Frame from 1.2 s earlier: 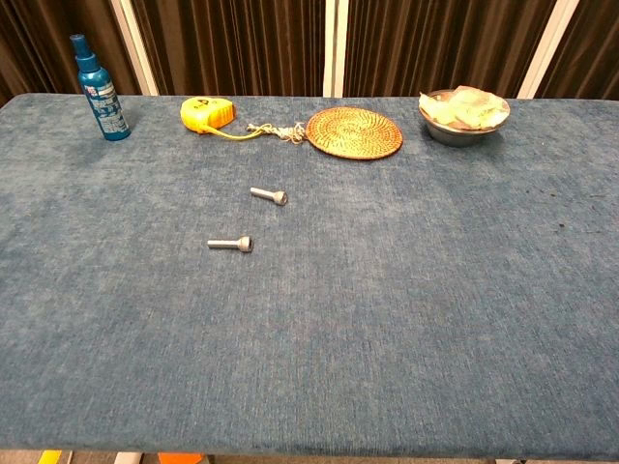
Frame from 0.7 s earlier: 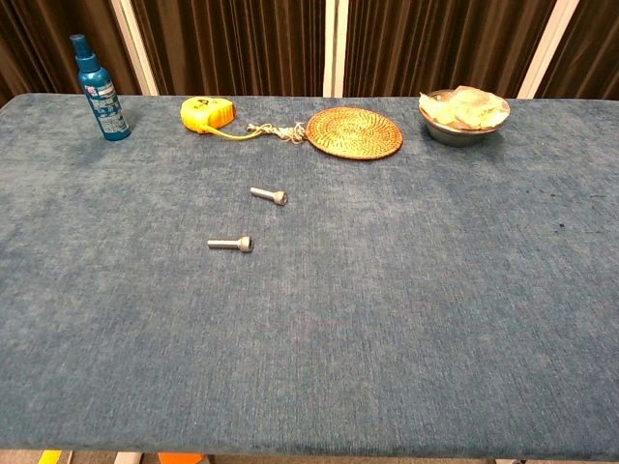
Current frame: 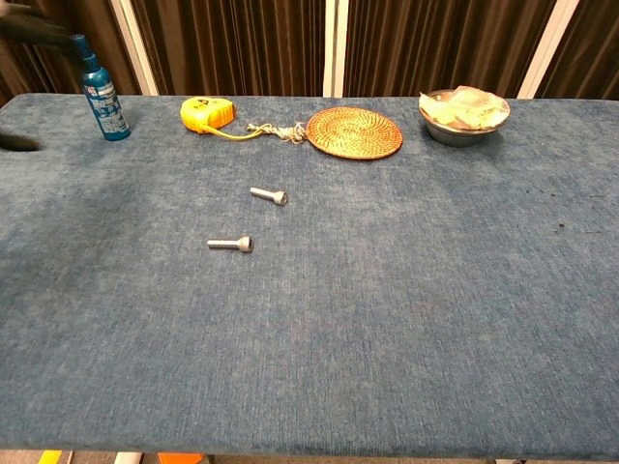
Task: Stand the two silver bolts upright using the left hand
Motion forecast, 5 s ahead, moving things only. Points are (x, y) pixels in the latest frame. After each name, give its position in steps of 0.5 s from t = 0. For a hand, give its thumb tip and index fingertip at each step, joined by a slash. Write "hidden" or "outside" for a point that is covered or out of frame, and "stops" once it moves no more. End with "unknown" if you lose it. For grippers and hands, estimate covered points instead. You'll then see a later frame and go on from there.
silver bolt: (270, 195) (270, 195) (270, 195) (270, 195) (271, 196) (276, 190) (283, 178) (279, 174) (282, 177) stops
left hand: (38, 146)/(81, 79) (197, 171)/(228, 140) (244, 189)/(261, 170) (258, 199)/(266, 186) (257, 199)/(262, 189) (263, 190)/(266, 182) (270, 173)/(273, 165) (266, 168)/(273, 159) (273, 172)/(281, 163) (273, 180)/(292, 161) (231, 210)/(264, 174)

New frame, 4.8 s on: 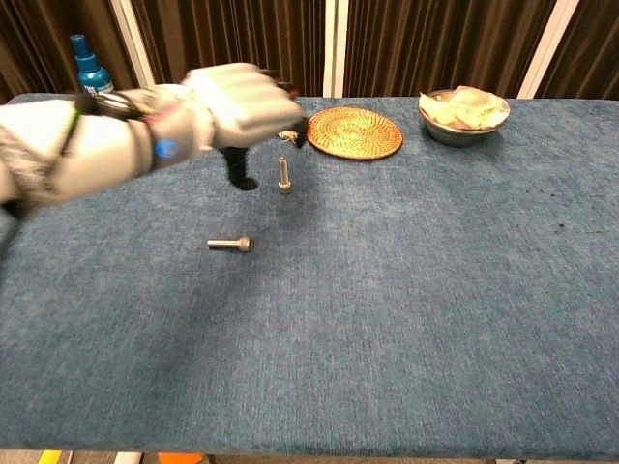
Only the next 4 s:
silver bolt: (232, 245) (232, 245) (232, 245) (232, 244) (229, 240) (218, 222) (217, 211) (225, 212) (226, 213)
left hand: (255, 186)/(299, 146) (193, 247)/(213, 217) (215, 254)/(226, 234) (218, 252)/(219, 241) (216, 246)/(216, 235) (202, 223)/(206, 213) (206, 210)/(212, 199) (217, 215)/(231, 201) (218, 202)/(250, 170)

